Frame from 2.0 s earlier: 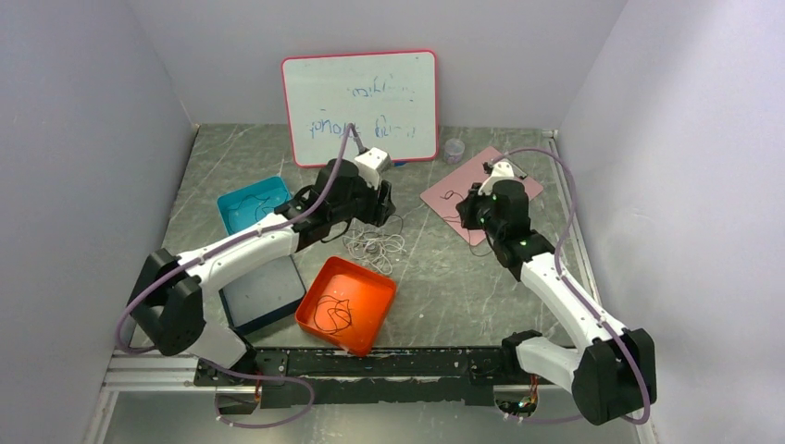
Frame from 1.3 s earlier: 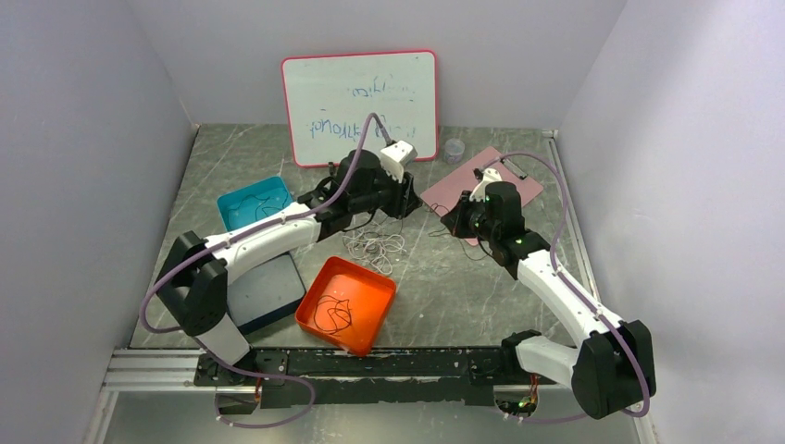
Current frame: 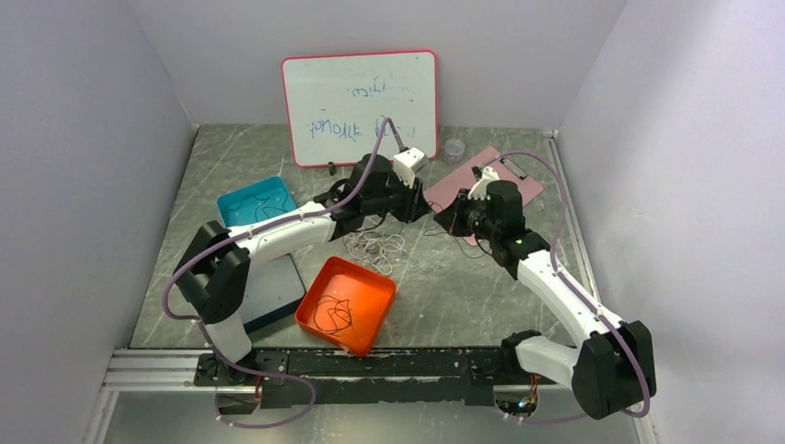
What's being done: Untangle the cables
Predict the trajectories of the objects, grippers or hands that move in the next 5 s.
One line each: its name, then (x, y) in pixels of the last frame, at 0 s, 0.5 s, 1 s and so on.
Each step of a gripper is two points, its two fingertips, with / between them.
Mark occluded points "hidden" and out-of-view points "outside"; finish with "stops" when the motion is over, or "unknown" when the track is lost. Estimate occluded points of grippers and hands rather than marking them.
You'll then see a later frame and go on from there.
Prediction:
robot's left gripper: (427, 207)/(432, 211) (424, 203)/(429, 207) (426, 204)/(429, 207) (429, 205)/(429, 205) (422, 207)/(422, 207) (416, 204)/(416, 204) (414, 193)/(414, 194) (421, 196)/(421, 196) (391, 170)/(391, 170) (382, 184)/(395, 192) (368, 191)/(383, 199)
robot's right gripper: (436, 217)/(436, 217) (436, 217)/(436, 217) (435, 216)/(435, 216) (435, 216)/(435, 216) (441, 214)/(441, 214) (441, 218)/(441, 218) (425, 217)/(425, 217) (414, 219)/(414, 219) (439, 223)/(439, 223) (441, 222)/(441, 222) (462, 213)/(462, 213)

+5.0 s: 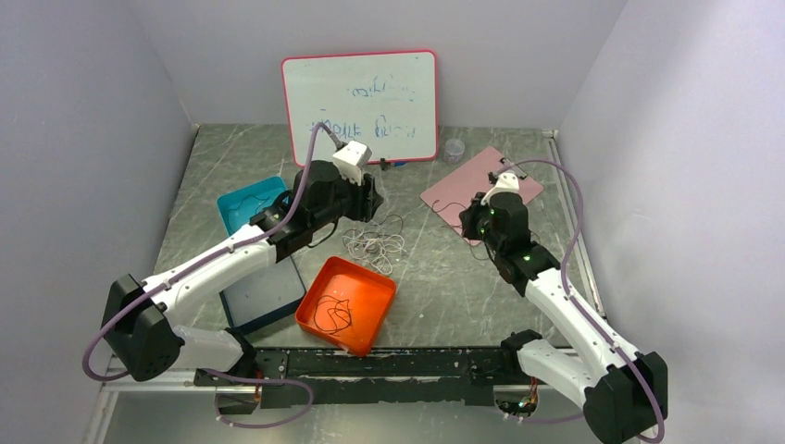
thin dark cable: (478, 234) (481, 241) (483, 248) (483, 248) (484, 247) (477, 215) (442, 198) (384, 204) (350, 231) (342, 263) (342, 275)
robot's left gripper: (368, 192)/(383, 199) (363, 201)/(379, 209) (357, 205)/(372, 214) (356, 205)/(371, 214) (355, 207)/(370, 215) (331, 205)/(347, 211) (303, 208)/(320, 212) (291, 212)/(309, 215) (284, 212)/(302, 214) stops
robot's right gripper: (463, 214)/(463, 214) (510, 229)/(510, 229) (516, 248)/(525, 257) (509, 238)/(523, 250) (510, 243)/(510, 243) (510, 178)/(510, 178) (459, 159)/(459, 159) (398, 154)/(398, 154) (351, 191)/(351, 191) (347, 237)/(348, 237) (348, 256)/(348, 256)

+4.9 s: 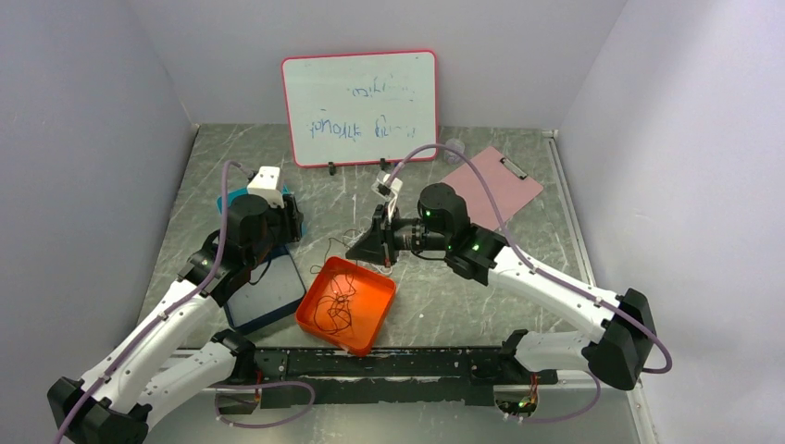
thin dark cable: (342, 274) (344, 286) (346, 294) stops
thin dark cable: hidden hidden hidden (381, 233) (381, 233) (381, 233) (381, 233) (381, 233) (381, 233) (386, 227) (396, 214)
robot's left gripper: (284, 212)/(301, 214) (283, 212)/(301, 214) (283, 212)/(301, 214) (284, 213)/(301, 214) (281, 212)/(301, 213) (291, 216)/(309, 218) (321, 228)/(336, 231) (347, 236)/(364, 241) (352, 238)/(374, 246) (354, 240)/(370, 247) (359, 245)/(361, 246)
robot's right gripper: (346, 254)/(347, 254) (352, 274)/(352, 273) (355, 303)/(356, 303) (346, 306)/(347, 306) (339, 283)/(348, 274) (375, 238)/(387, 233) (404, 224)/(420, 221) (393, 223)/(404, 220) (394, 218)/(394, 218) (397, 205)/(397, 205) (418, 175)/(418, 175)

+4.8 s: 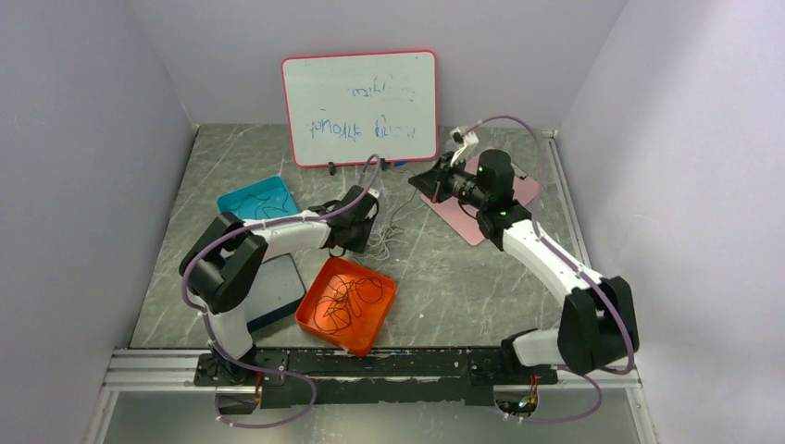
thin dark cable: (391, 218) (410, 202) (440, 188) (475, 195) (515, 208) (494, 214) (465, 219) (452, 227) (443, 233) stops
tangled white cable: (377, 243) (374, 238) (372, 233) (371, 231) (371, 227) (367, 224) stops
robot's left gripper: (356, 244)/(363, 247) (359, 243)/(359, 243) (356, 239)/(356, 239) (353, 236)/(353, 236) (352, 233)/(352, 234) (346, 234)/(347, 234) (334, 230)/(335, 230) stops
robot's right gripper: (411, 179)/(411, 179) (440, 149)/(440, 149) (489, 129)/(489, 129) (578, 141)/(578, 142) (634, 160)/(635, 160) (658, 163)/(659, 164) (538, 183)/(538, 184) (585, 211)/(593, 222) (550, 184)/(568, 200) (416, 210)/(437, 208) (393, 226)/(414, 220)

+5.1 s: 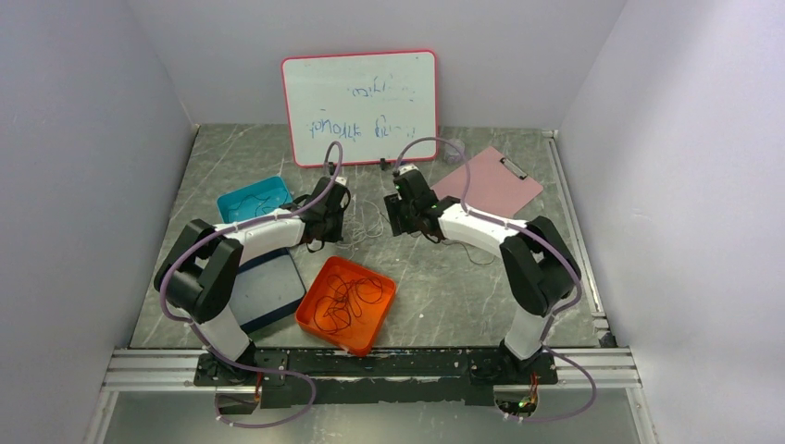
thin dark cable: (443, 233) (449, 234) (465, 237) (483, 242) (484, 239) (482, 246) (479, 253) (476, 254) (474, 255) (452, 255) (417, 255)
robot's left gripper: (335, 235)/(336, 235) (335, 235)/(336, 235) (336, 238)/(336, 238) (336, 238)/(336, 238) (330, 233)/(344, 235) (328, 210)/(346, 213) (328, 212)/(344, 215) stops
robot's right gripper: (395, 227)/(415, 221) (420, 221)/(420, 221) (474, 209)/(474, 209) (507, 221)/(508, 222) (506, 205)/(506, 205) (493, 230)/(493, 231) (479, 237)/(489, 240) (471, 236)/(483, 238) (472, 241)/(483, 240) (483, 237)/(484, 237) (477, 189)/(477, 189)

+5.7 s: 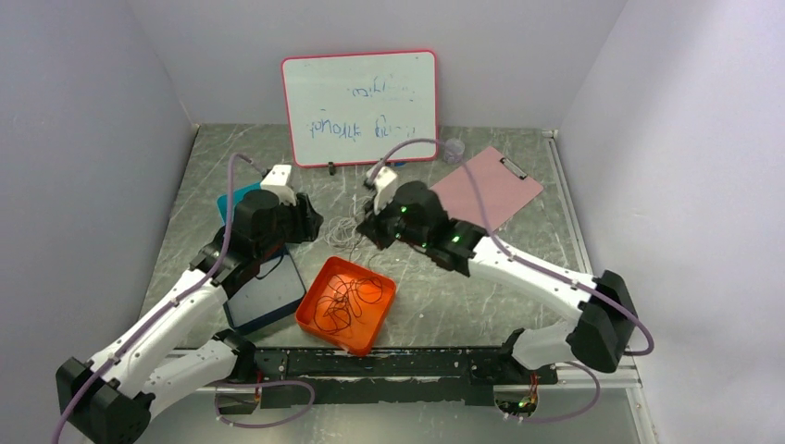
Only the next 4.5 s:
thin dark cable: (367, 255) (348, 300) (350, 309) stops
robot's left gripper: (304, 216)/(322, 217) (302, 217)/(318, 218) (306, 221)/(322, 222) (308, 222)/(326, 223) (313, 226)/(334, 226) (324, 225)/(342, 226) (349, 198)/(364, 202) (352, 192)/(367, 198) (348, 216)/(363, 223) (355, 224)/(359, 225)
robot's right gripper: (358, 227)/(358, 227) (340, 280)/(341, 279) (347, 294)/(347, 293) (345, 288)/(349, 283) (359, 252)/(371, 242) (392, 244)/(406, 239) (396, 247)/(409, 243) (406, 252)/(420, 250) stops

